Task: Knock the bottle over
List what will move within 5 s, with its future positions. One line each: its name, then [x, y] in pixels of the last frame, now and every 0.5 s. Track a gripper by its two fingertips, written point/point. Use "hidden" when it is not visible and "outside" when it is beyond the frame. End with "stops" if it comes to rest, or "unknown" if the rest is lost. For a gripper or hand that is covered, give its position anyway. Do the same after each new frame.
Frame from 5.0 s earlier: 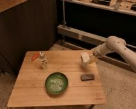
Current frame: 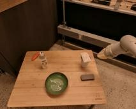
robot's right gripper: [98, 57]/[99, 55] [100, 58]/[100, 54] [100, 59]/[101, 54] [98, 56]/[99, 55] [88, 54]/[89, 53] [79, 56]/[79, 55] [75, 57]/[75, 56] [70, 55]/[70, 54] [68, 55]/[68, 54] [64, 54]/[64, 54] [61, 55]/[61, 54]

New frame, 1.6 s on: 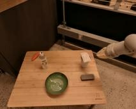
robot's right gripper: [97, 55]/[97, 55] [87, 54]/[87, 53] [77, 56]/[77, 56] [74, 57]/[74, 56] [70, 55]/[70, 54] [67, 55]/[67, 54] [63, 54]/[63, 54] [60, 55]/[60, 54] [55, 56]/[55, 55] [51, 57]/[51, 56] [49, 58]/[49, 57]

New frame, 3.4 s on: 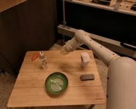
robot's right gripper: [61, 55]/[61, 54] [55, 56]/[55, 55] [52, 57]/[52, 56] [50, 58]/[50, 57] [49, 58]/[48, 57] [47, 58]/[47, 57] [46, 58]/[46, 58] [46, 59]/[46, 58] [46, 59]/[45, 58] [45, 59]/[45, 58] [45, 56]/[44, 55]

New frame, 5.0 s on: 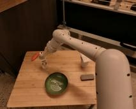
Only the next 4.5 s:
robot's right gripper: [45, 56]/[44, 55] [44, 53]/[44, 53] [44, 54]/[43, 52] [43, 55]/[42, 54] [43, 56]/[42, 54] [43, 56]/[42, 55] [43, 57]/[42, 56] [42, 59]/[42, 57] [42, 59]/[41, 58] [41, 58]/[40, 56]

